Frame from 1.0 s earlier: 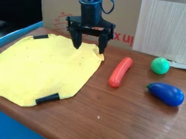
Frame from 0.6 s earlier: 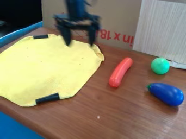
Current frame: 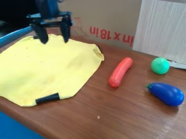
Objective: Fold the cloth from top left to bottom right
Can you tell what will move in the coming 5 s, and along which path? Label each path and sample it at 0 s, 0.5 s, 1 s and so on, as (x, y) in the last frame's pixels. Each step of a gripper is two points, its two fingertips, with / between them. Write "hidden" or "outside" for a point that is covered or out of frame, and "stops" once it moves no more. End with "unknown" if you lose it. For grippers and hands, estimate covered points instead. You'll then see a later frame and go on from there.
robot gripper: (45, 44)/(66, 42) (31, 35)/(46, 37) (24, 29)/(31, 33) (19, 30)/(23, 35) (20, 30)/(24, 36) (23, 32)/(28, 39) (26, 34)/(31, 41) (28, 35)/(34, 42) (30, 37)/(34, 41) (34, 41)/(36, 43) (43, 48)/(45, 50)

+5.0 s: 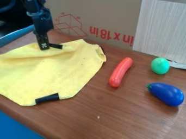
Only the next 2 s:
yellow cloth with black tape: (46, 71) (48, 75) (50, 78) (52, 80) (55, 82)
robot gripper: (43, 48)/(45, 50) (49, 61)/(50, 64) (53, 71)/(52, 74) (58, 81)/(58, 84) (63, 89)/(63, 92)

